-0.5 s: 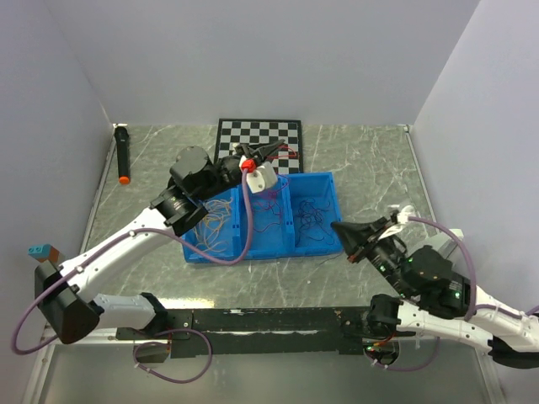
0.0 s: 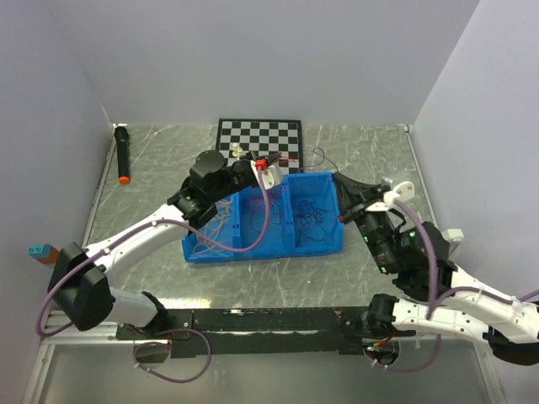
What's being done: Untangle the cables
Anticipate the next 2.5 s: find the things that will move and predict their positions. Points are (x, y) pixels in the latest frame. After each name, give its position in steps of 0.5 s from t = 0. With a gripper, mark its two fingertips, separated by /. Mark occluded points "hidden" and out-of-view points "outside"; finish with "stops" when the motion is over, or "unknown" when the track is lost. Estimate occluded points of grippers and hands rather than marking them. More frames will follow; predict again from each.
thin red cable: (271, 185) (266, 209) (264, 216) stops
thin dark purple cable: (319, 161) (314, 150) (310, 147) (307, 145) (314, 136) (304, 147)
robot's left gripper: (281, 156)/(281, 156) (275, 187)/(275, 187) (271, 212)/(271, 212) (263, 207)/(265, 216) (267, 171)/(276, 197) (223, 87)/(250, 115)
robot's right gripper: (330, 172)/(330, 172) (333, 151)/(333, 151) (329, 146)/(329, 146) (322, 146)/(322, 146) (329, 138)/(329, 138) (321, 147)/(321, 147)

